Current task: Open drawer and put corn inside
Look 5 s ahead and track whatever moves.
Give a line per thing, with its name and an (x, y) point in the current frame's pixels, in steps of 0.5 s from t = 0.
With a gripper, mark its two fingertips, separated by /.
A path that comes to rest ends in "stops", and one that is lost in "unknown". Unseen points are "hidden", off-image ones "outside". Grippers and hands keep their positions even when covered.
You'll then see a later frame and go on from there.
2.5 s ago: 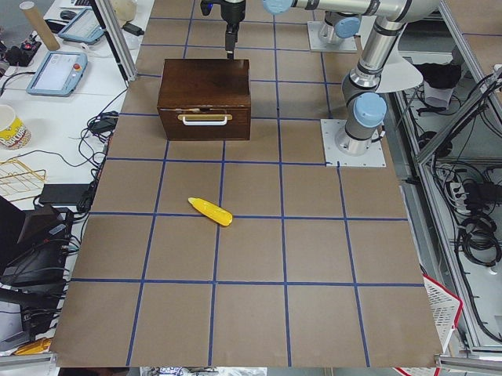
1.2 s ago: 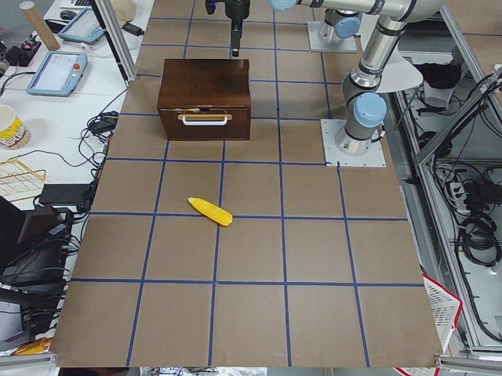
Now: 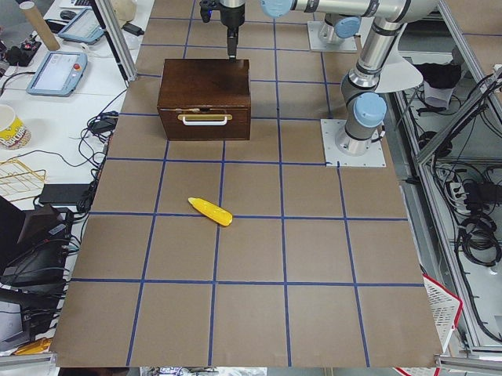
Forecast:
robot's left gripper: (233, 63)/(234, 47) (223, 84)/(225, 65) (215, 112)/(218, 91) (200, 135)/(204, 114) (199, 139)/(199, 118) (199, 142)/(200, 121) (200, 141)/(201, 120) (201, 141)/(202, 120) (203, 143)/(203, 122) stops

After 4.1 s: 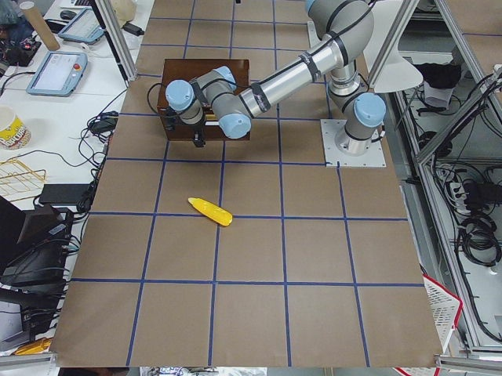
wooden drawer with white handle: (205, 112) (205, 112) (205, 112) (205, 113) (205, 116) (206, 118) (206, 121) (206, 123) (206, 126) (206, 129) (206, 131)
robot's left gripper: (203, 143)/(204, 122) (204, 144)/(204, 123) (205, 146)/(205, 125) (205, 147)/(205, 126) (205, 149)/(205, 128) (205, 154)/(204, 132) (206, 158)/(205, 136) (207, 161)/(205, 139) (208, 164)/(206, 143) (208, 167)/(207, 145) (209, 171)/(208, 149)

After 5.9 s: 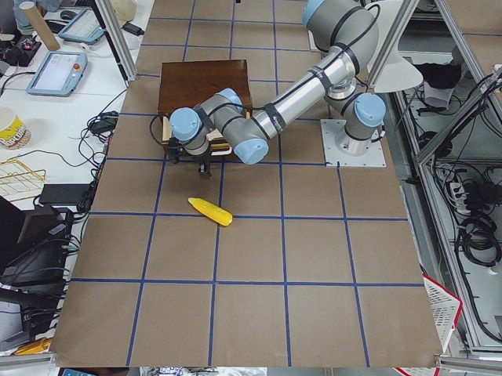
yellow corn cob: (212, 211) (212, 211) (212, 211) (212, 211) (212, 211) (212, 211) (211, 212) (209, 212) (202, 205) (197, 165) (195, 133)
robot's left gripper: (209, 175)/(208, 153) (207, 179)/(208, 156) (205, 199)/(212, 177) (210, 216)/(219, 195) (211, 224)/(221, 204) (213, 224)/(220, 207) (215, 219)/(218, 212) (214, 219)/(217, 212) (205, 210)/(208, 204) (202, 182)/(204, 176) (203, 135)/(204, 129)

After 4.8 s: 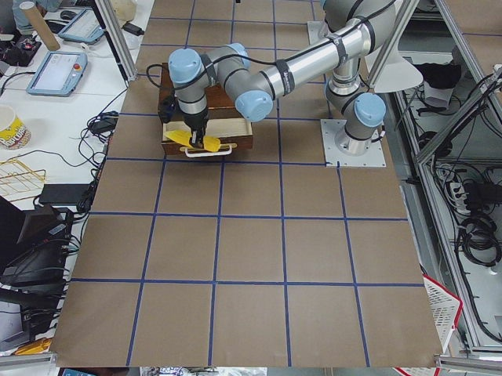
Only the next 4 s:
yellow corn cob: (195, 141) (196, 124) (200, 124) (203, 125) (207, 130) (210, 136) stops
robot's left gripper: (201, 151)/(203, 145) (205, 120)/(204, 114) (208, 124)/(207, 119) (212, 130)/(211, 124) (212, 132)/(209, 113) (212, 109)/(210, 89) (221, 76)/(219, 58) (233, 59)/(233, 44) (229, 60)/(230, 45)

